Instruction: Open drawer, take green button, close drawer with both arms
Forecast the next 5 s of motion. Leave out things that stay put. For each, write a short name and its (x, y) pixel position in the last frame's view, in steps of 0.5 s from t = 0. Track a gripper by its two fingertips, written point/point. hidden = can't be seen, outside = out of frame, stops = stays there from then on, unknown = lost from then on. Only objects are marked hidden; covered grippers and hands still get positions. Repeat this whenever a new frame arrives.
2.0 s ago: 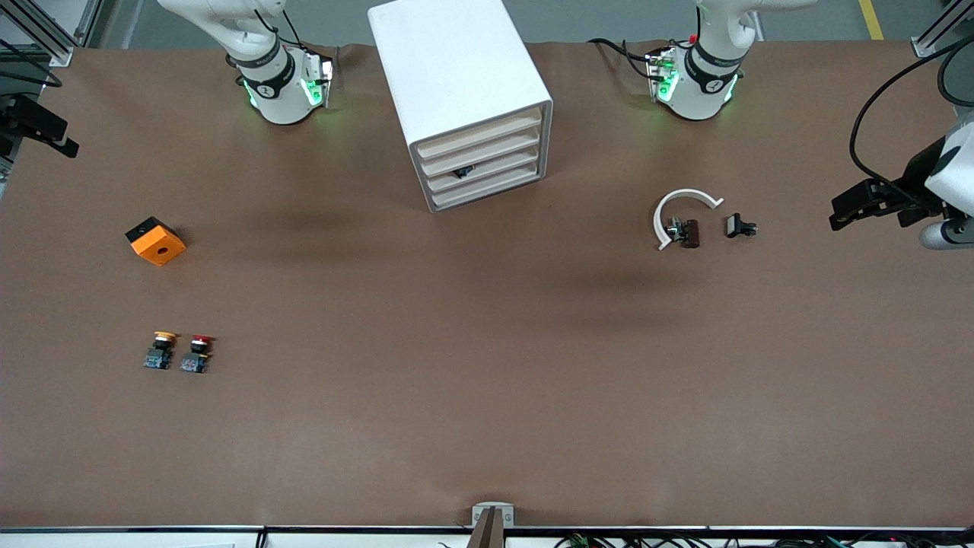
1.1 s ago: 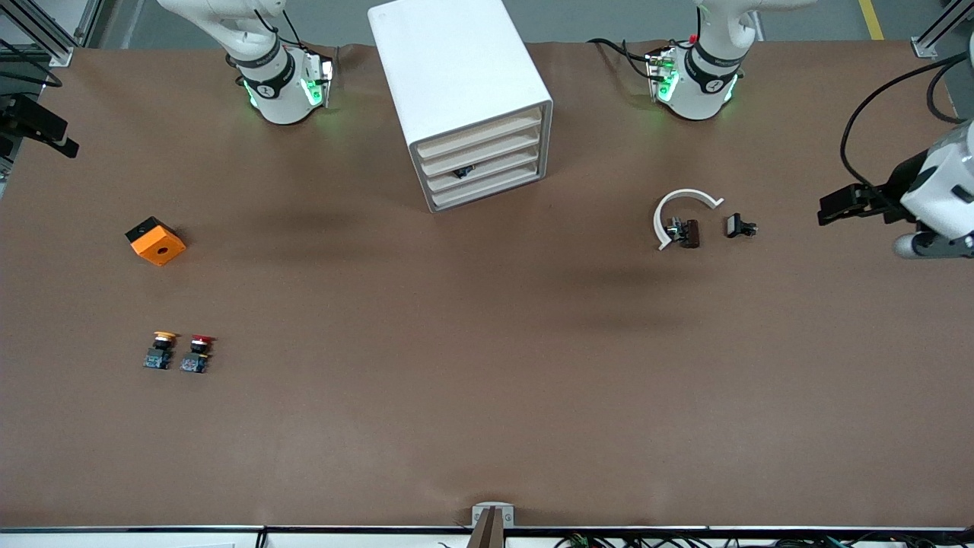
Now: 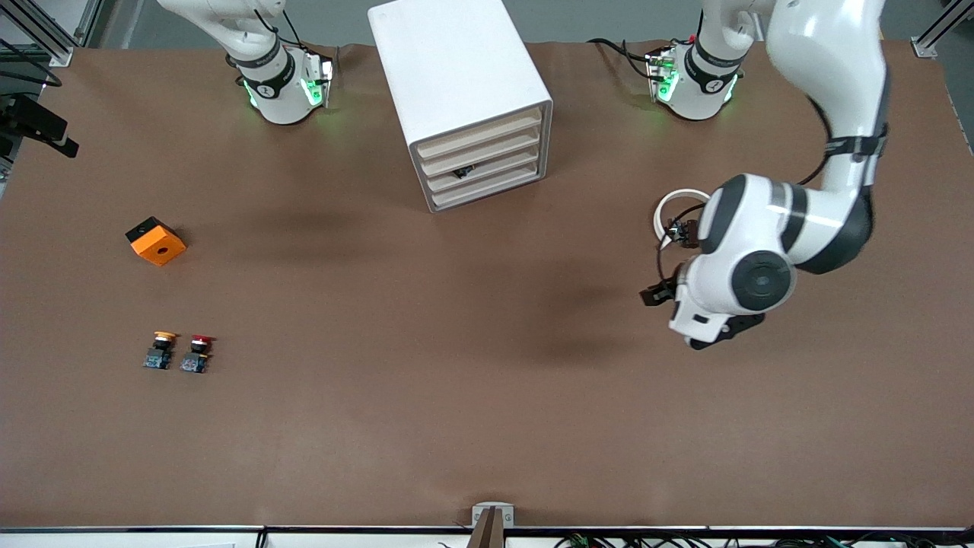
robot's left gripper: (652, 291)/(695, 272) (576, 279)/(607, 251) (555, 267)/(574, 233) (540, 242)/(550, 209) (535, 219)/(541, 190) (531, 204)/(533, 178) (528, 182)/(530, 167) (525, 177)/(527, 163) (520, 168)/(521, 155) (515, 160)/(516, 149) (516, 159)/(517, 156)
robot's right gripper: (13, 150)/(74, 152) (13, 150)/(74, 152) (12, 150)/(74, 152) (12, 150)/(73, 152) (11, 150)/(73, 152) (9, 150)/(71, 152) (7, 152)/(69, 154) (6, 153)/(68, 154) outside/(56, 152) outside/(59, 156) (18, 188)/(78, 189)

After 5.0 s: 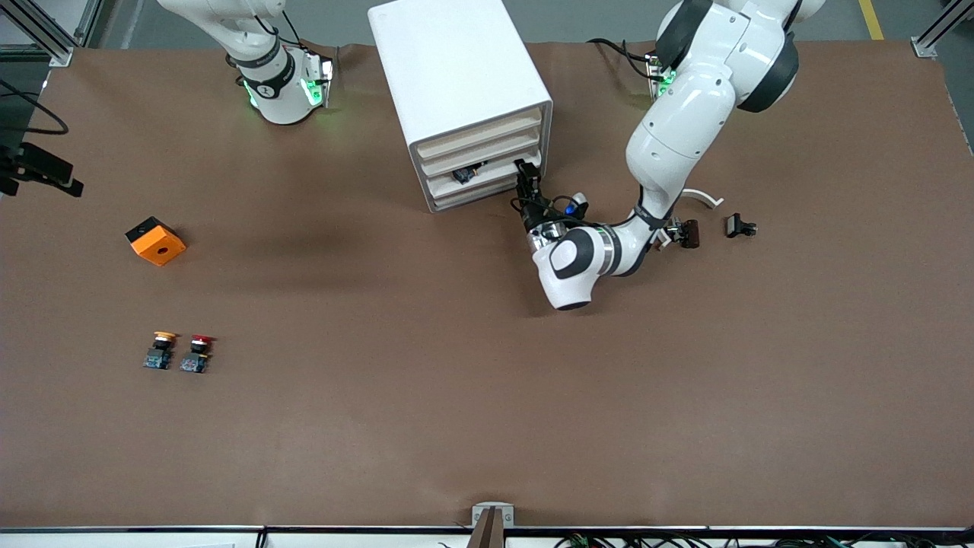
white drawer: (482, 169) (490, 181) (496, 193) stops
green push button: (469, 172) (482, 191) (491, 214) stops
robot's left gripper: (516, 160)/(517, 157) (528, 184)/(529, 181) (537, 205)/(539, 200) (536, 216)/(541, 198) (540, 249)/(549, 221) (550, 273)/(569, 238) (573, 303)/(599, 273) (587, 338)/(618, 317) (596, 376)/(628, 355) (597, 381)/(630, 362) (598, 383)/(631, 365)
robot's right gripper: (19, 190)/(79, 191) (39, 219)/(94, 222) (94, 211)/(141, 229) (204, 202)/(247, 226) (342, 190)/(380, 217) (423, 182)/(460, 206) (451, 200)/(485, 224) (460, 211)/(493, 234) (467, 215)/(498, 238) stops

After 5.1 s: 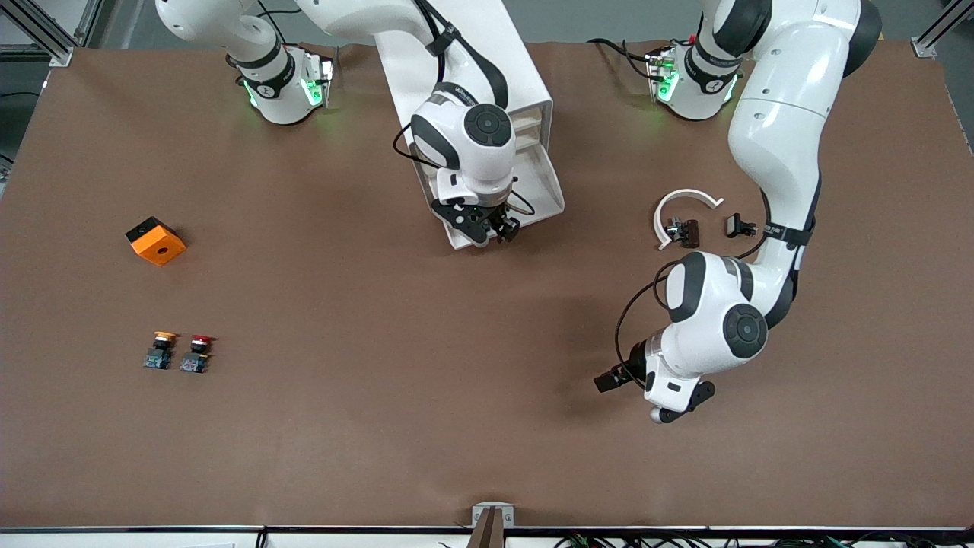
white drawer: (496, 193) (496, 193) (496, 193) (496, 193) (496, 193) (496, 193) (496, 193) (492, 187) (486, 178) (483, 169) (481, 164)
green push button: (492, 215) (492, 215) (484, 222) (474, 234) (327, 275) (224, 321) (225, 346) (239, 352) stops
robot's left gripper: (597, 383)/(631, 364) (577, 363)/(612, 345) (547, 331)/(584, 314) (537, 309)/(574, 294) (528, 286)/(567, 274) (517, 275)/(557, 266) (496, 253)/(536, 247) (485, 232)/(524, 229) (471, 215)/(510, 214) (461, 195)/(499, 196) (457, 189)/(495, 190)
robot's right gripper: (473, 219)/(499, 238) (474, 220)/(494, 235) (474, 219)/(488, 230) (448, 233)/(463, 245) (311, 286)/(330, 295) (206, 339)/(225, 343) (212, 367)/(229, 371) (224, 368)/(241, 371) stops

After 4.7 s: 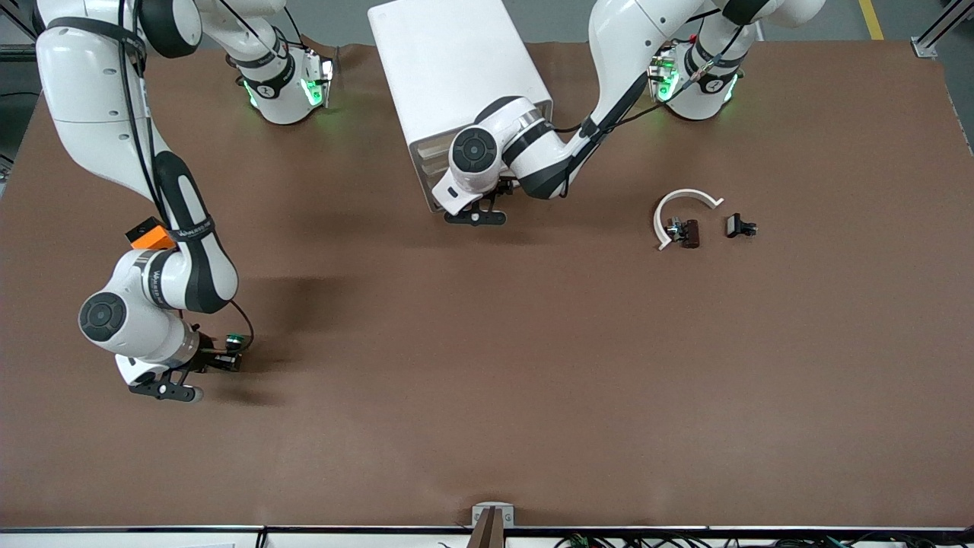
robot's left gripper: (458, 189)/(495, 191) (457, 198)/(495, 197) (508, 275)/(548, 266) (600, 328)/(639, 309) (681, 314)/(726, 298) (778, 272)/(831, 266) (818, 233)/(875, 235) (809, 214)/(866, 217) (807, 212)/(864, 215) (816, 203)/(878, 207) (828, 202)/(893, 202)
robot's right gripper: (217, 364)/(233, 367) (222, 364)/(239, 367) (217, 363)/(242, 367) (196, 358)/(236, 364) (143, 304)/(190, 312) (78, 246)/(131, 251) (52, 226)/(108, 232) (34, 220)/(90, 225) (14, 211)/(72, 216) (6, 201)/(63, 208) outside/(37, 180)

